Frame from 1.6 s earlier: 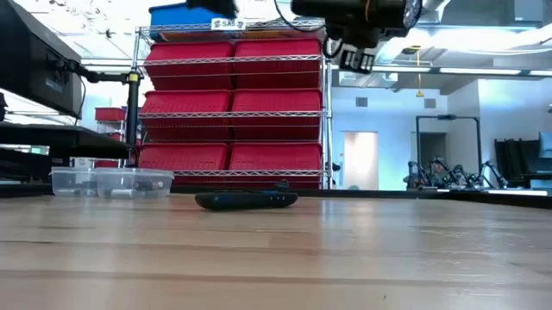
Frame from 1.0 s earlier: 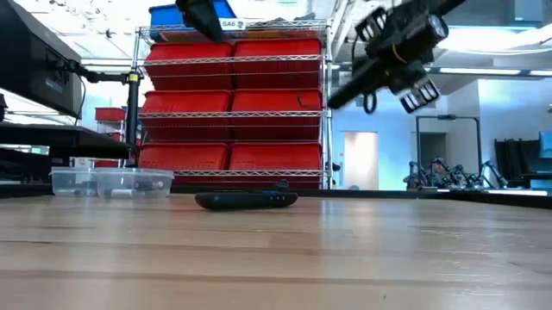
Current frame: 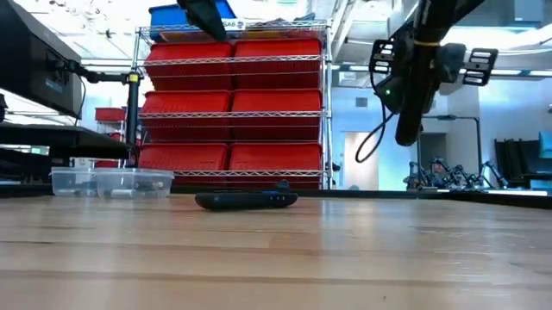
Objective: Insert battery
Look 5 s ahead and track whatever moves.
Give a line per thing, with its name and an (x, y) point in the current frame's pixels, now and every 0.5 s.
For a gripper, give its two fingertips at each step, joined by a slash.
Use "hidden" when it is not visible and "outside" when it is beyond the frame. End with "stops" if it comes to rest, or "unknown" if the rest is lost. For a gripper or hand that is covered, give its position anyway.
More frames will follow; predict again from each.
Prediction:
black flashlight: (421, 60) (412, 77) (389, 91) (367, 109) (419, 146) (470, 172) (481, 187) (480, 186) (481, 191) (484, 193) (492, 193)
right gripper: (429, 81)/(410, 77) (414, 93)/(400, 83) (379, 102)/(376, 85) (347, 118)/(358, 97) (405, 155)/(419, 138) (451, 186)/(471, 179) (467, 206)/(487, 206) (466, 206)/(487, 206) (463, 200)/(492, 200) (456, 176)/(486, 181) (436, 136)/(464, 151)

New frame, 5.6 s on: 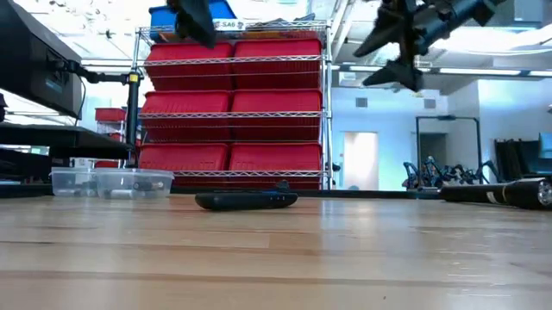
black TV remote: (247, 200) (247, 200) (247, 200) (255, 201) (266, 200) (271, 188) (316, 168) (352, 173) (341, 192) (334, 190) (333, 143)
black battery cover: (224, 203) (224, 203) (224, 203) (247, 205) (270, 205) (286, 193) hidden hidden hidden (360, 193) (357, 148)
left gripper: (212, 48)/(207, 46) (204, 126)/(196, 121) (156, 184)/(150, 179) (208, 195)/(195, 199) (240, 199)/(225, 207) (253, 197)/(239, 207) (241, 183)/(230, 193) (221, 166)/(214, 173) (217, 165)/(209, 171) (218, 158)/(210, 163) (240, 110)/(231, 111)
right gripper: (355, 55)/(363, 84) (293, 122)/(310, 155) (279, 175)/(301, 205) (277, 174)/(296, 205) (264, 167)/(286, 203) (253, 167)/(277, 196) (307, 163)/(317, 184) (355, 184)/(358, 188) (349, 207)/(351, 199) (347, 197)/(345, 191) (342, 141)/(340, 145)

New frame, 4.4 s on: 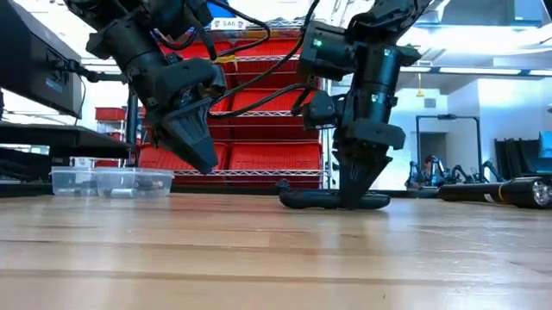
black TV remote: (335, 200) (333, 152) (331, 105) (324, 59) (316, 48) (308, 48) (308, 43) (312, 38) (315, 38) (316, 47) (305, 118)
black battery cover: (361, 202) (358, 157) (355, 112) (344, 67) (336, 54) (330, 54) (329, 48) (331, 44) (335, 44) (338, 53) (329, 129)
left gripper: (214, 167)/(206, 173) (236, 120)/(227, 121) (258, 72)/(248, 69) (292, 41)/(279, 47) (285, 34)/(276, 46) (290, 34)/(278, 46) (294, 28)/(282, 41) (295, 23)/(284, 37) (297, 22)/(286, 36) (298, 32)/(285, 44) (288, 101)/(276, 111)
right gripper: (348, 208)/(346, 201) (343, 152)/(341, 155) (338, 96)/(336, 108) (332, 43)/(326, 65) (324, 30)/(321, 53) (340, 18)/(334, 47) (329, 12)/(332, 37) (317, 30)/(328, 32) (324, 45)/(334, 35) (331, 57)/(341, 47) (339, 116)/(346, 111)

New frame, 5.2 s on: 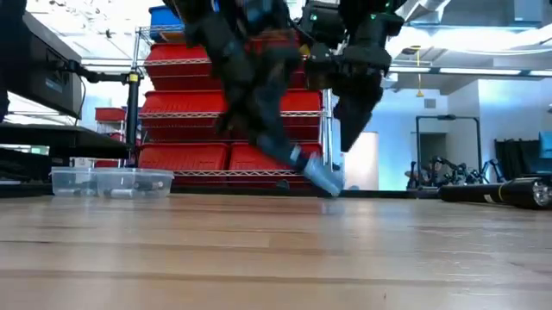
black TV remote: (298, 161) (296, 173) (276, 189) (266, 198) (266, 199) (265, 199) (264, 198) (261, 198) (254, 195) stops
black battery cover: (323, 177) (264, 204) (229, 223) stops
left gripper: (282, 143)/(271, 152) (279, 156)/(267, 166) (261, 181)/(246, 189) (269, 178)/(237, 193) (257, 124)/(240, 139) (246, 156)/(230, 166) (234, 188)/(220, 193) (232, 202)/(217, 204) (242, 198)/(227, 201) (189, 129)/(174, 132) (156, 145)/(143, 146)
right gripper: (343, 151)/(348, 149) (350, 110)/(354, 109) (349, 78)/(354, 77) (346, 78)/(350, 77) (315, 96)/(323, 93) (311, 142)/(314, 137) (306, 187)/(305, 181) (305, 206)/(301, 200) (279, 195)/(276, 190) (278, 102)/(284, 100) (301, 111)/(306, 109)

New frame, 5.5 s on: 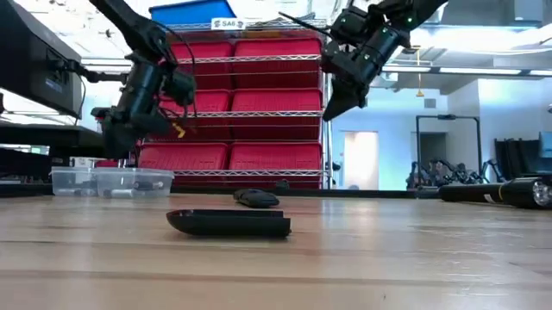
small silver battery: hidden hidden hidden hidden hidden hidden hidden (180, 113) (177, 102) (165, 100) (163, 100)
left gripper: (123, 161)/(112, 161) (123, 184)/(105, 184) (128, 187)/(112, 187) (129, 187)/(118, 187) (131, 188)/(123, 188) (142, 171)/(136, 171) (160, 144)/(154, 144) (177, 117)/(172, 117) (177, 101)/(173, 100) (165, 99)/(162, 97) (164, 98)/(160, 96)
right gripper: (324, 120)/(328, 119) (333, 125)/(336, 123) (331, 124)/(335, 123) (331, 124)/(335, 123) (331, 125)/(335, 123) (325, 132)/(330, 133) (315, 143)/(323, 150) (305, 154)/(316, 167) (267, 176)/(283, 191) (265, 181)/(283, 193) (261, 191)/(279, 198)

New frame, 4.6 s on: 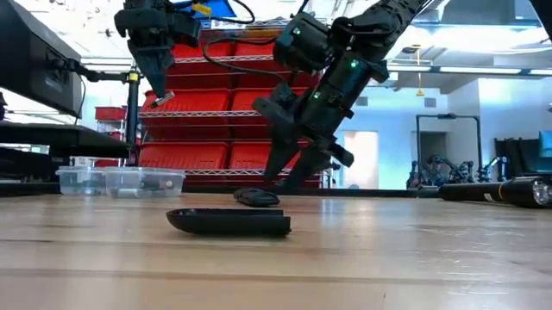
small silver battery: (163, 99) (163, 100) (174, 198) (175, 199) (175, 199) (175, 199) (175, 200) (177, 200) (183, 192) (200, 170) (236, 146)
left gripper: (163, 98)/(160, 96) (164, 98)/(160, 96) (165, 97)/(161, 96) (165, 97)/(161, 96) (166, 96)/(162, 94) (168, 128)/(176, 127) (166, 170)/(182, 167) (163, 203)/(176, 200) (170, 195)/(177, 192) (187, 172)/(191, 169) (223, 149)/(227, 146)
right gripper: (265, 182)/(283, 193) (260, 193)/(278, 200) (270, 190)/(279, 195) (276, 191)/(283, 193) (263, 168)/(270, 164) (327, 64)/(336, 75) (377, 14)/(386, 33) (396, 37)/(402, 54) (398, 51)/(404, 65) (397, 74)/(405, 85) (396, 107)/(405, 115)

